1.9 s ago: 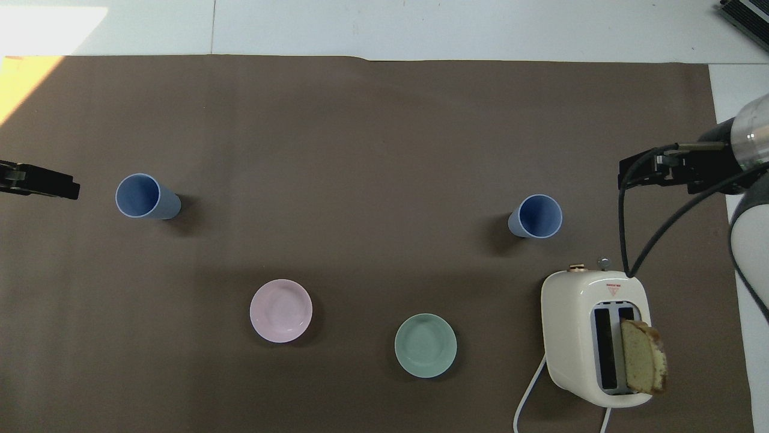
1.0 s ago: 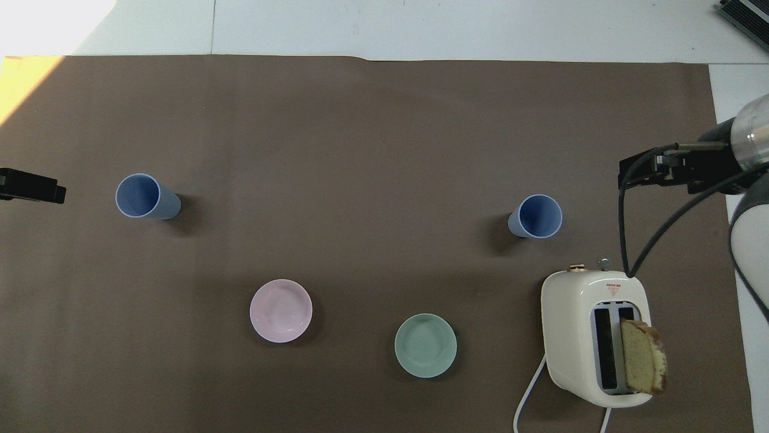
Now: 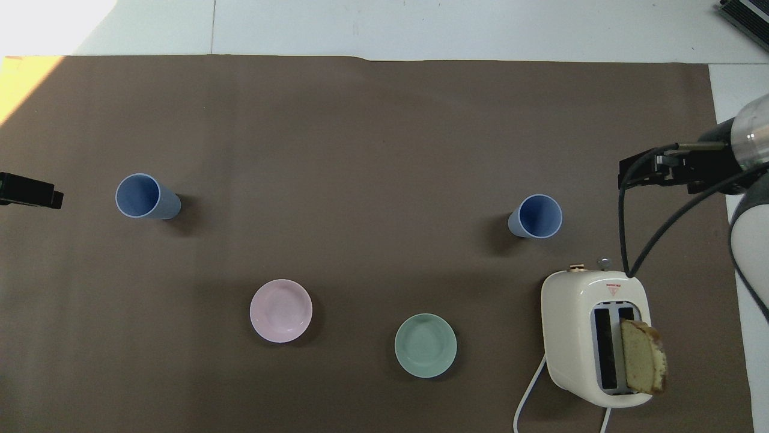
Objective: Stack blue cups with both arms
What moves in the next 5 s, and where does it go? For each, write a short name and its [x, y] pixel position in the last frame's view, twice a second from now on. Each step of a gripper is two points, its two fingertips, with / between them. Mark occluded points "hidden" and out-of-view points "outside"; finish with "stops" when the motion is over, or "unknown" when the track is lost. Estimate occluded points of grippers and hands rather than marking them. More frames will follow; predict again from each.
blue cup: [147, 197] [147, 197] [147, 197] [147, 197] [147, 197] [147, 197] [147, 197] [154, 192] [225, 186] [305, 193] [348, 209]
robot's left gripper: [52, 199]/outside [51, 199]/outside [52, 191]/outside [73, 183]/[10, 178] [95, 189]/[39, 182] [129, 193]/[81, 188] [138, 192]/[109, 190] [129, 190]/[127, 190] [201, 176]/[198, 176] [293, 193]/[291, 193] [333, 208]/[324, 209]

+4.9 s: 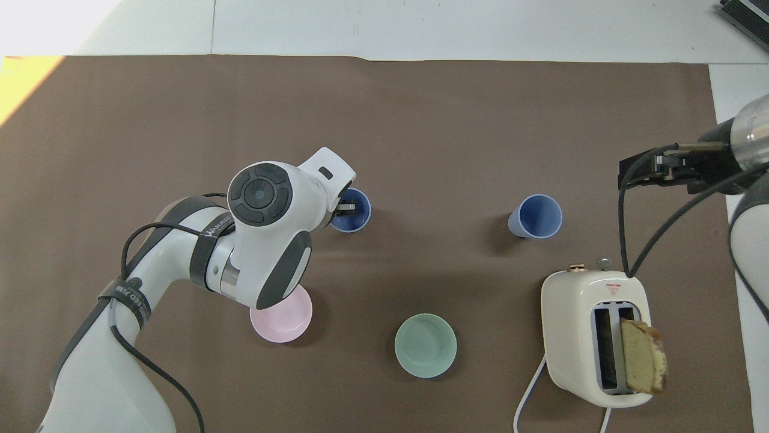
blue cup: [536, 216] [536, 216] [536, 216] [536, 216] [536, 216] [535, 216] [531, 206] [480, 185] [398, 173] [347, 185] [334, 198]
robot's left gripper: [330, 209]/[327, 209] [332, 192]/[295, 197] [206, 183]/[153, 184] [118, 176]/[60, 175] [81, 176]/[17, 173] [79, 200]/[16, 197] stops
robot's right gripper: [688, 186]/[623, 183] [689, 187]/[624, 183] [659, 185]/[601, 180] [604, 196]/[556, 193] [586, 215]/[541, 213] [562, 222]/[541, 221] [551, 216]/[549, 216] [505, 191]/[503, 190] [425, 174]/[423, 173] [365, 199]/[362, 198] [357, 205]/[355, 204]

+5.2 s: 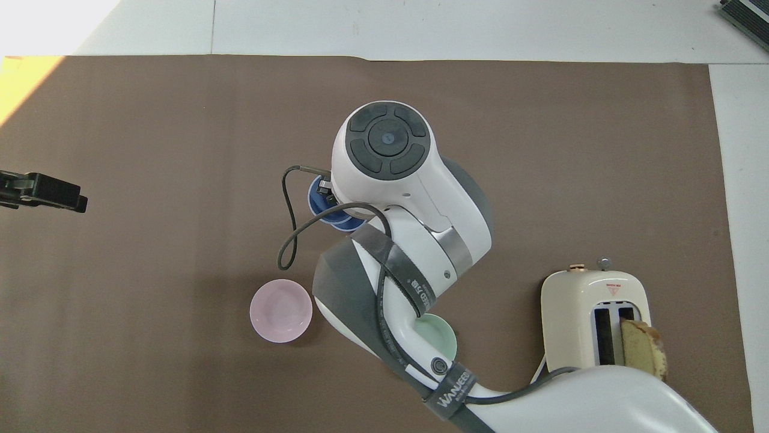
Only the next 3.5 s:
robot's right gripper: [359, 208]/[356, 208] [366, 216]/[364, 215] [368, 216]/[356, 213] [411, 209]/[363, 193] [526, 175]/[464, 163] [612, 180]/[538, 173] [654, 181]/[587, 175] [662, 177]/[597, 175]

